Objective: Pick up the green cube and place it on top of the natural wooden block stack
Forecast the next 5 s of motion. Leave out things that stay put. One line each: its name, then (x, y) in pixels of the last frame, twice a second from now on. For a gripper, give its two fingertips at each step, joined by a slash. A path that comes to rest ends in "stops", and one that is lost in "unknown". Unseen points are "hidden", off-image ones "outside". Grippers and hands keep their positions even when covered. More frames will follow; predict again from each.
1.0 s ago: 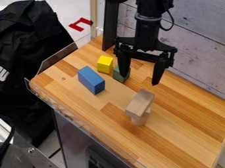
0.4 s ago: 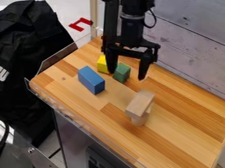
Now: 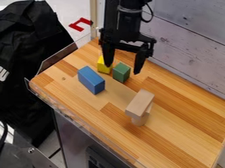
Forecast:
green cube: (121, 73) (121, 73) (121, 73) (121, 73) (121, 73) (121, 73) (121, 73) (123, 66) (129, 65) (135, 79) (139, 85)
black robot gripper: (108, 66)/(136, 74) (110, 62)/(132, 72) (112, 65)/(133, 75) (111, 66)/(133, 77) (110, 66)/(132, 76) (111, 70)/(129, 79) (111, 72)/(126, 78) (112, 65)/(128, 72) (115, 63)/(133, 72) (121, 76)/(140, 86) (125, 82)/(142, 92)

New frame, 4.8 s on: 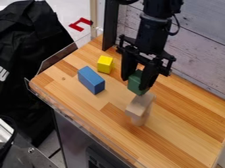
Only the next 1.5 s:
green cube: (139, 82) (139, 88) (139, 93) (139, 97)
black robot gripper: (124, 80)/(142, 90) (125, 86)/(142, 96) (125, 90)/(144, 102) (123, 93)/(146, 107)

